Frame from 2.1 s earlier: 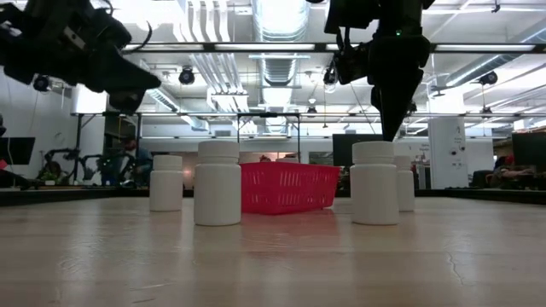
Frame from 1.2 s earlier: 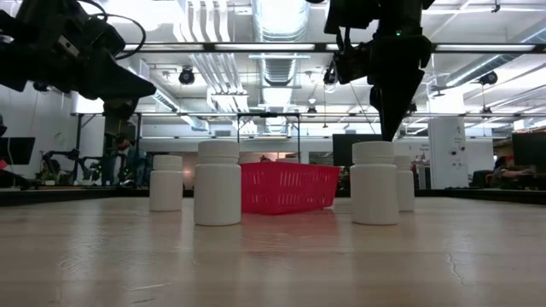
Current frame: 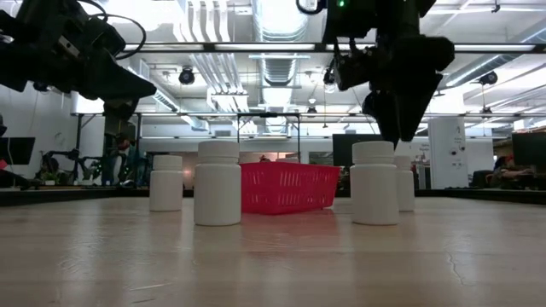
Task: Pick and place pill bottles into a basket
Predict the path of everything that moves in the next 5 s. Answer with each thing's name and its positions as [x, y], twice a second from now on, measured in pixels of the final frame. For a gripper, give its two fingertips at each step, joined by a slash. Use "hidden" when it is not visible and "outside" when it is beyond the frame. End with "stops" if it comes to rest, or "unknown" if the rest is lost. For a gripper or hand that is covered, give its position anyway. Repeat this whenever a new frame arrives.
white pill bottle: [398, 183] [398, 183] [398, 183] [398, 183] [399, 183] [393, 174] [352, 128] [320, 112] [317, 105] [315, 114] [312, 123]
robot's right gripper: [406, 143]/[392, 153] [401, 158]/[387, 166] [411, 172]/[398, 177] [406, 172]/[394, 177] [402, 173]/[393, 176] [399, 173]/[394, 174] [355, 117]/[354, 123] [321, 98]/[323, 105] [319, 91]/[321, 99] [302, 90]/[304, 98] [301, 108]/[305, 115]

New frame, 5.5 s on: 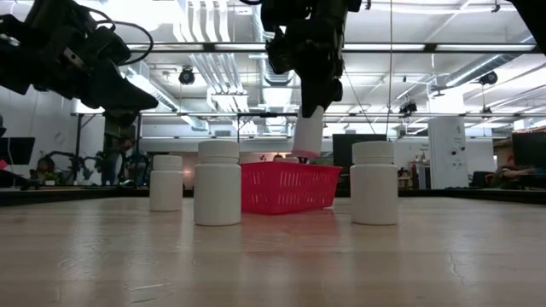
white pill bottle: [309, 131] [318, 149] [319, 159] [315, 161] [313, 162] [317, 168] [320, 174] [320, 178] stops
robot's right gripper: [308, 118]/[311, 125] [316, 135]/[319, 141] [318, 146]/[321, 150] [312, 149]/[316, 153] [312, 148]/[316, 153] [314, 154]/[318, 159] [316, 161]/[320, 165] [320, 166]/[323, 170] stops

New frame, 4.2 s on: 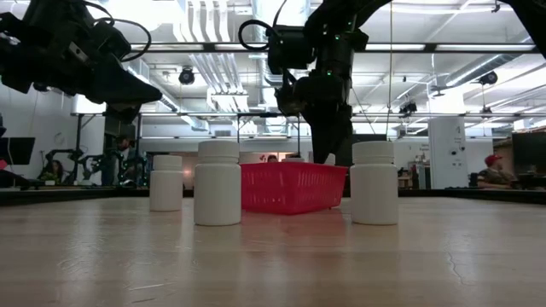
robot's left gripper: [159, 96]/[158, 95] [159, 96]/[158, 95] [159, 96]/[158, 95] [159, 96]/[158, 95] [159, 96]/[158, 95] [161, 88]/[161, 87] [162, 87]/[161, 86] [162, 88]/[161, 87] [162, 87]/[161, 86] [165, 91]/[164, 90] [170, 92]/[169, 91]
robot's right gripper: [320, 167]/[323, 170] [320, 167]/[324, 170] [320, 166]/[324, 171] [319, 162]/[324, 168] [307, 140]/[312, 148] [294, 98]/[297, 109] [286, 90]/[291, 101] [295, 36]/[299, 57] [310, 37]/[312, 63] [312, 40]/[315, 65] [346, 60]/[344, 81]

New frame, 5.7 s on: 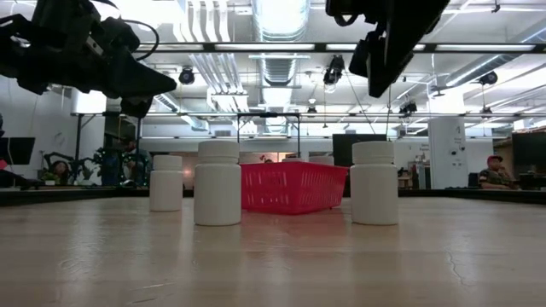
white pill bottle: [375, 183] [375, 183] [375, 183] [375, 183] [375, 183] [375, 183] [375, 183] [375, 183] [375, 183] [375, 181] [366, 161]
robot's right gripper: [392, 71]/[378, 96] [385, 48]/[368, 85] [376, 59]/[362, 97] [374, 102]/[360, 128] [392, 119]/[374, 145] [383, 120]/[366, 145] [386, 138]/[368, 160] [388, 156]/[372, 174] [384, 158]/[372, 175] [376, 159]/[368, 171] [378, 147]/[370, 158]

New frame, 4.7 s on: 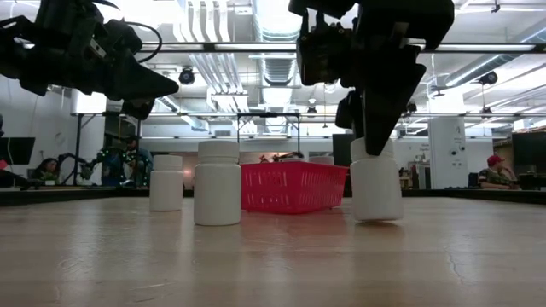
white pill bottle: [375, 179] [359, 149] [337, 148] [315, 147] [303, 151] [306, 162] [308, 167] [309, 170] [310, 174] [312, 178] [312, 181]
robot's right gripper: [374, 159]/[368, 169] [359, 129]/[355, 139] [309, 93]/[311, 103] [305, 112]/[309, 119] [295, 137]/[299, 143] [302, 145]/[305, 150] [304, 151]/[307, 155] [305, 158]/[308, 162] [305, 162]/[308, 164] [309, 162]/[311, 165] [309, 162]/[313, 165]

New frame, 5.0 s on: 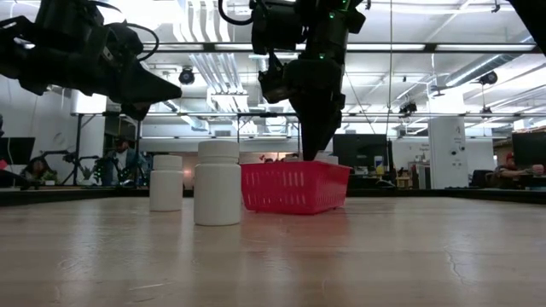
robot's left gripper: [180, 94]/[179, 93] [180, 94]/[179, 93] [180, 94]/[179, 93] [181, 88]/[181, 87] [186, 68]/[186, 67] [186, 68]/[186, 67] [187, 79]/[186, 77] [204, 80]/[203, 77] [212, 80]/[212, 77] [211, 79]/[211, 75] [213, 74]/[213, 71]
robot's right gripper: [309, 162]/[313, 165] [310, 162]/[313, 166] [311, 155]/[314, 160] [303, 105]/[309, 114] [287, 51]/[293, 64] [306, 57]/[310, 66] [334, 23]/[336, 37] [351, 8]/[352, 21] [360, 31]/[360, 32] [383, 26]/[383, 26] [423, 25]/[423, 25]

